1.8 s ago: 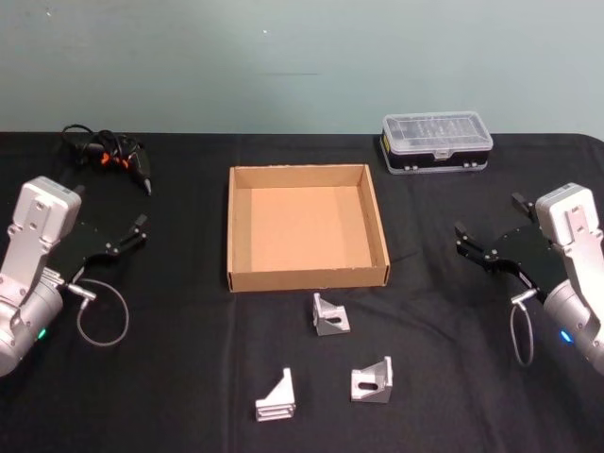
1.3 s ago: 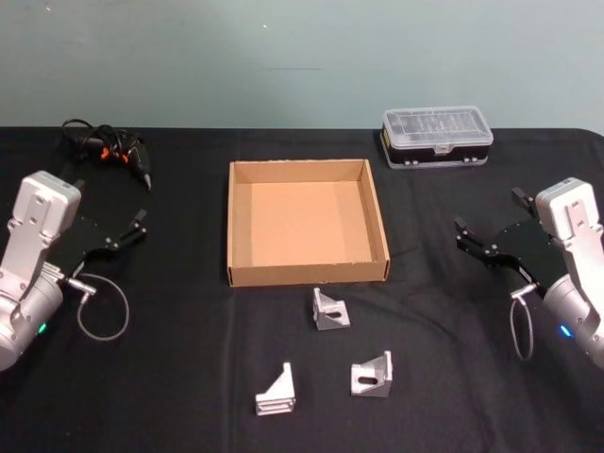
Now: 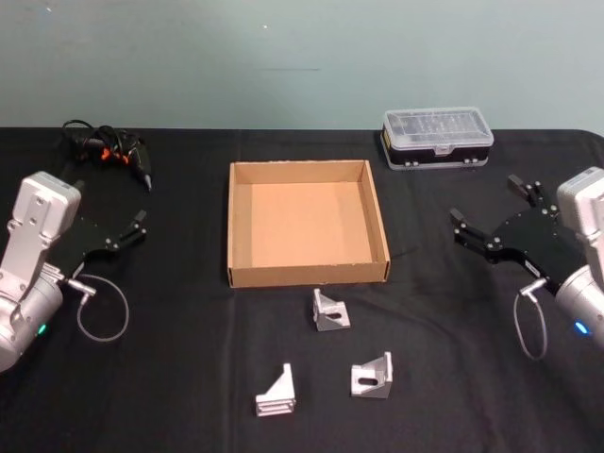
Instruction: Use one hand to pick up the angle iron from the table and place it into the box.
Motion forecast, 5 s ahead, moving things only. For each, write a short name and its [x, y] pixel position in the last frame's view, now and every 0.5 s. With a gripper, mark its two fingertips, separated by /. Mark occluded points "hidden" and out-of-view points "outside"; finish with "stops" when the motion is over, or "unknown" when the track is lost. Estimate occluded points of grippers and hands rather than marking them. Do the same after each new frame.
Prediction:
silver angle bracket: [373, 379] [373, 379] [373, 379] [373, 379] [373, 379] [373, 379] [373, 379] [373, 379] [373, 379] [372, 382] [376, 296]
robot's right gripper: [457, 216]/[511, 183] [439, 235]/[483, 187] [418, 332]/[438, 267] [414, 397]/[424, 333] [402, 414]/[411, 352] [382, 408]/[390, 347] [374, 411]/[379, 351] [372, 414]/[378, 354] [370, 399]/[374, 361] [371, 393]/[374, 365] [373, 310]/[382, 282]

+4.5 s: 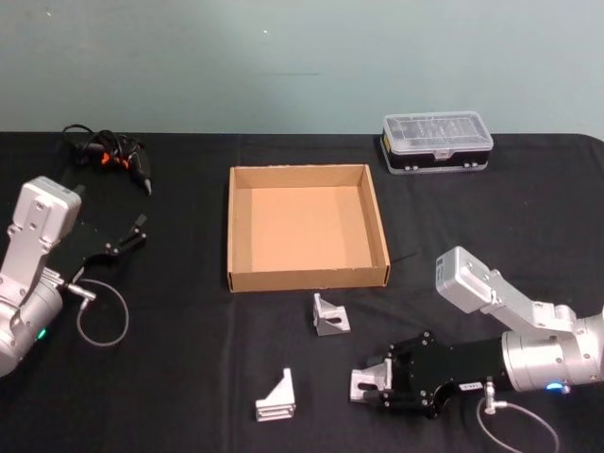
silver angle bracket: [372, 382] [376, 296] [365, 262] [354, 228] [348, 227] [347, 230] [342, 249] stops
robot's right gripper: [371, 393]/[374, 365] [373, 310]/[382, 282] [366, 223]/[380, 199] [352, 212]/[367, 193] [342, 236]/[357, 221] [341, 239]/[355, 224] [336, 238]/[364, 209] [344, 231]/[378, 191] [325, 324]/[341, 265] [318, 406]/[320, 342] [300, 414]/[300, 351]

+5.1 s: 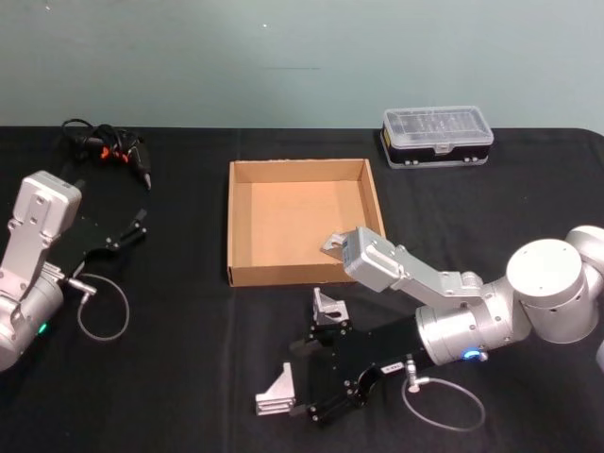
silver angle bracket: [278, 397] [278, 397] [278, 397] [277, 395] [276, 392] [283, 345] [306, 249] [303, 231] [301, 231] [302, 236] [309, 246]
robot's right gripper: [298, 416]/[297, 353] [291, 422]/[289, 360] [281, 421]/[279, 359] [279, 418]/[277, 366] [276, 411]/[275, 376] [281, 364]/[283, 330] [303, 267]/[313, 238] [299, 244]/[313, 220] [294, 239]/[308, 217] [296, 243]/[310, 221] [296, 240]/[322, 201]

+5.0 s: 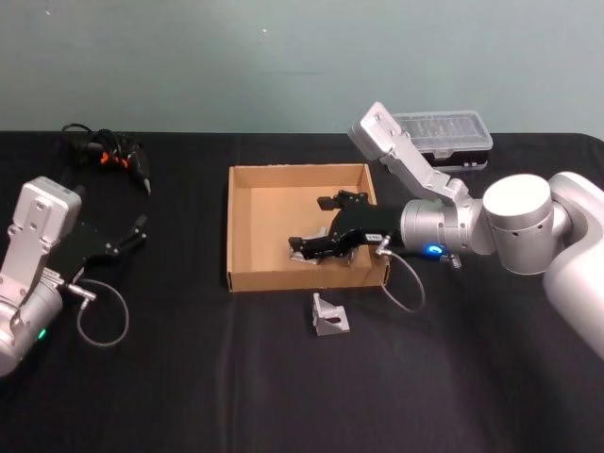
silver angle bracket: [329, 314] [329, 314] [329, 314] [329, 314] [329, 314] [329, 314] [329, 314] [329, 314] [329, 314] [328, 313] [327, 298]
robot's right gripper: [296, 240]/[322, 201] [312, 242]/[339, 195] [324, 322]/[335, 261] [341, 346]/[348, 287] [332, 347]/[336, 291] [326, 345]/[329, 290] [324, 339]/[329, 286] [315, 344]/[318, 290] [312, 345]/[315, 294] [311, 332]/[313, 304] [312, 328]/[313, 303]

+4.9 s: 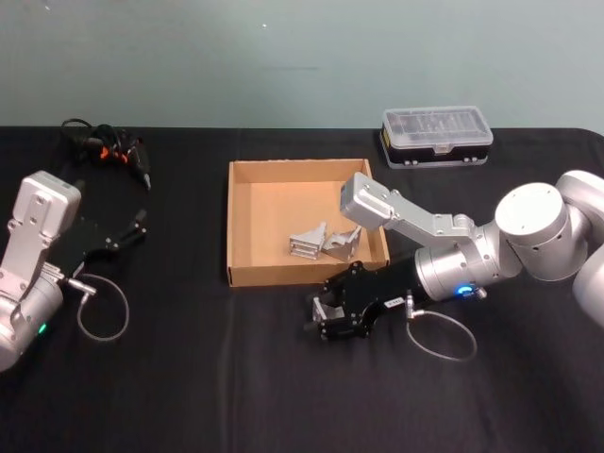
silver angle bracket: [327, 312] [325, 239] [327, 164] [331, 162] [333, 168] [335, 177] [337, 184] [320, 196] [311, 198] stops
robot's right gripper: [311, 330]/[313, 305] [304, 274]/[309, 249] [307, 172]/[323, 152] [315, 151]/[333, 139] [314, 163]/[334, 153] [315, 170]/[335, 162] [317, 179]/[337, 170] [314, 184]/[338, 173] [306, 180]/[348, 161] [327, 162]/[374, 140] [388, 188]/[440, 163]

